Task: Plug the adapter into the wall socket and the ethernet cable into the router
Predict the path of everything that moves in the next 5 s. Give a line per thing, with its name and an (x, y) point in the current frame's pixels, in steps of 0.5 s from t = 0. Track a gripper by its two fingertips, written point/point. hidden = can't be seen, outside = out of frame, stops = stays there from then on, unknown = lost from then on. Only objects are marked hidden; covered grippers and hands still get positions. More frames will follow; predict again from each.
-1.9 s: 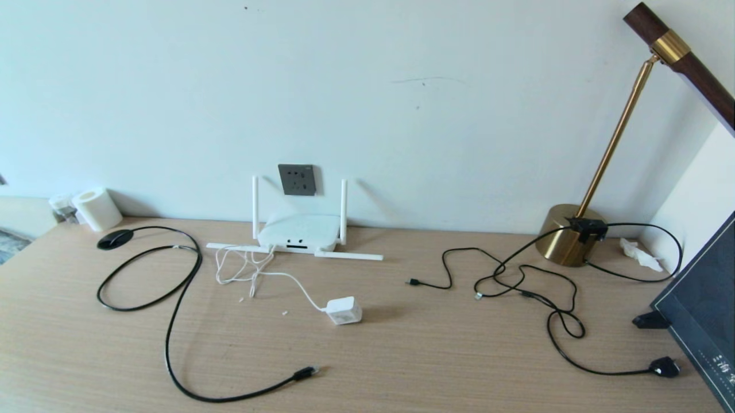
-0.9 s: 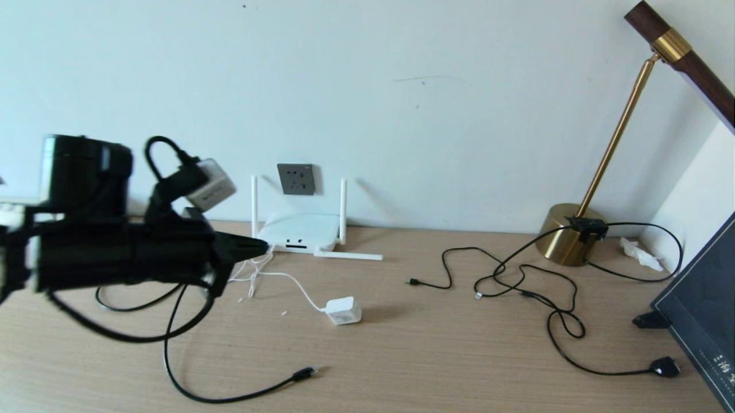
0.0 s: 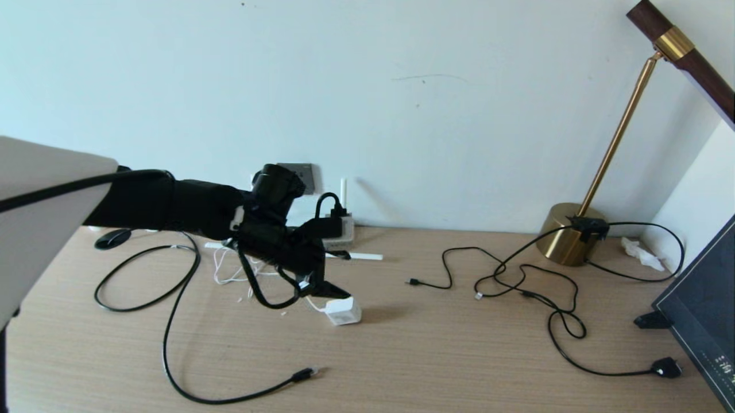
white power adapter: (343, 311) (343, 311) (343, 311) (343, 311) (343, 311) (343, 311) (341, 312) (329, 316) (277, 341) (240, 390) (168, 383)
robot's left gripper: (355, 251)/(356, 290) (336, 280)/(330, 331) (343, 264)/(343, 312) (353, 277)/(351, 326) (361, 285)/(358, 335) (364, 292)/(362, 322) (361, 303)/(360, 317) (349, 305)/(348, 320) (306, 325)/(304, 342) (265, 379)/(258, 401) (201, 356)/(196, 373)

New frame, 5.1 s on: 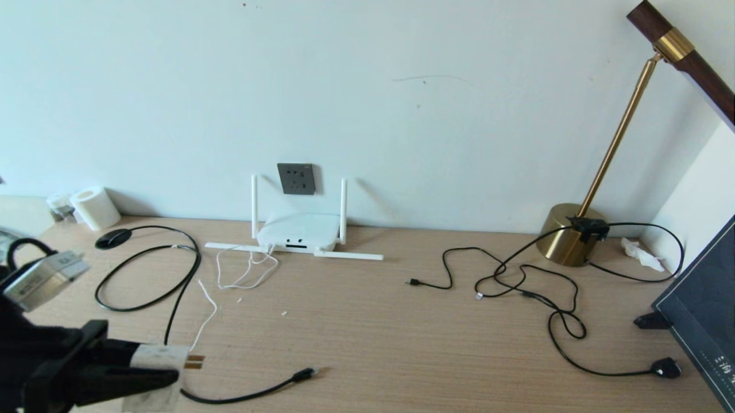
white power adapter: (157, 380) (118, 339) (99, 232) (133, 228) (137, 222) (201, 223) (258, 222) (269, 211) (278, 203) (277, 196) (275, 190)
robot's left gripper: (188, 355)/(184, 372) (149, 314)/(149, 326) (139, 217)/(133, 213) (170, 216)/(166, 210) (152, 209)/(155, 206) (191, 211)/(202, 212) (261, 204)/(275, 206) (276, 195)/(290, 196) (285, 184)/(298, 185) (285, 179)/(298, 180) (280, 171)/(293, 172)

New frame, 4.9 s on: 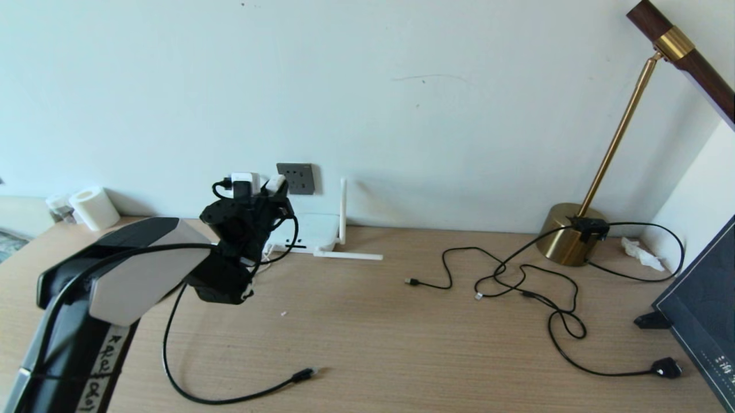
white power adapter: (273, 190) (278, 189) (280, 186) (282, 186) (284, 186) stops
robot's left gripper: (280, 173)/(293, 174) (285, 173)/(297, 174) (287, 168)/(300, 170) (289, 168)/(301, 170) (292, 169)/(304, 170) (293, 169)/(305, 170) (294, 167)/(306, 168) (295, 167)/(307, 168) stops

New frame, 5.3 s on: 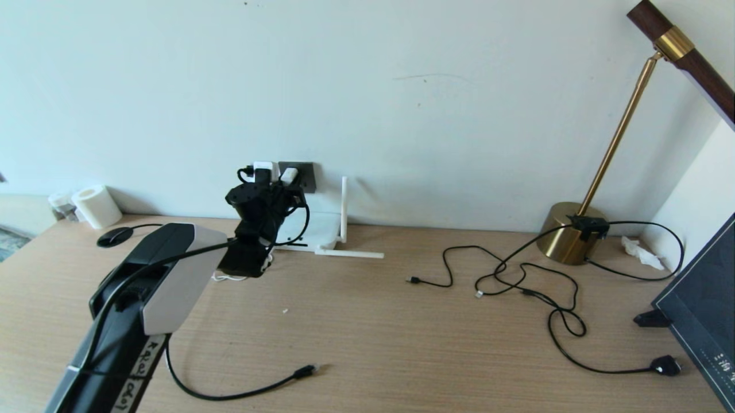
white power adapter: (288, 182) (288, 182) (288, 182) (288, 182) (288, 182) (288, 182) (288, 182) (288, 182) hidden hidden (311, 217)
robot's left gripper: (298, 163)/(310, 164) (299, 167)/(311, 168) (298, 169)/(310, 170) (299, 169)/(311, 170) (298, 169)/(310, 170) (294, 168)/(305, 169) (294, 168)/(306, 169) (295, 168)/(306, 169) (295, 169)/(308, 170) (286, 168)/(315, 170) (283, 168)/(318, 172)

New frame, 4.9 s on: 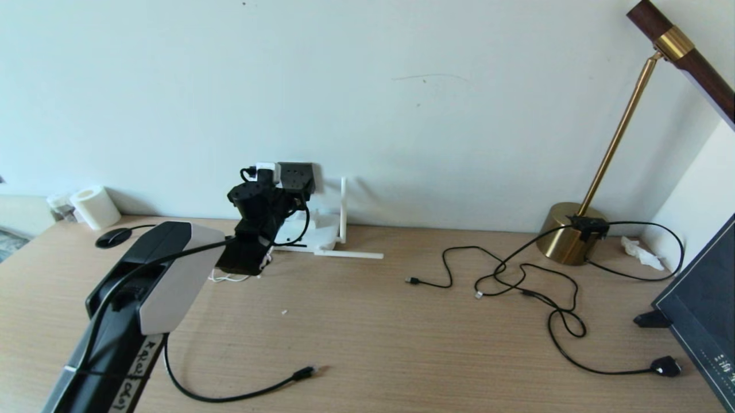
white power adapter: (311, 217) (312, 218) (312, 218) (312, 218) (312, 218) (312, 218) (312, 218) (312, 218) (312, 218) (311, 220) (295, 250)
robot's left gripper: (284, 168)/(318, 171) (284, 189)/(321, 197) (296, 202)/(333, 213) (298, 209)/(326, 217) (311, 214)/(312, 214) (299, 208)/(300, 208) (274, 232)/(280, 234) (266, 221)/(294, 235) (256, 231)/(291, 248) (266, 246)/(275, 251) (250, 273)/(252, 275)

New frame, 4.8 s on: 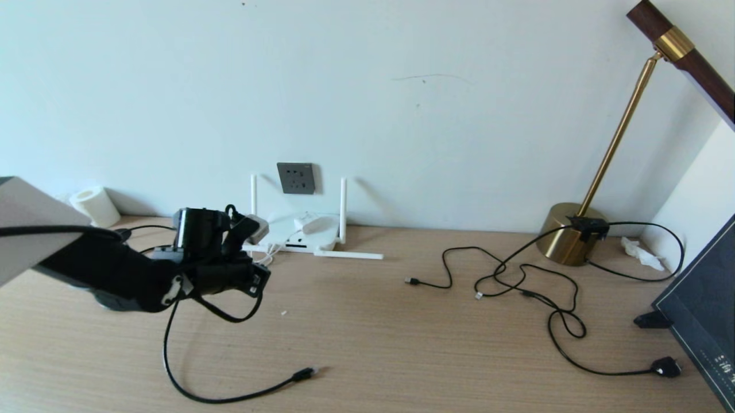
white power adapter: (309, 223) (275, 292) (246, 368) (245, 369) stops
robot's left gripper: (264, 260)/(265, 261) (217, 328)/(219, 330) outside outside (168, 405)/outside (228, 363)/(284, 346) (219, 365)/(276, 341) (221, 365)/(278, 342) (219, 365)/(276, 345) (229, 366)/(265, 354) (237, 367)/(268, 356)

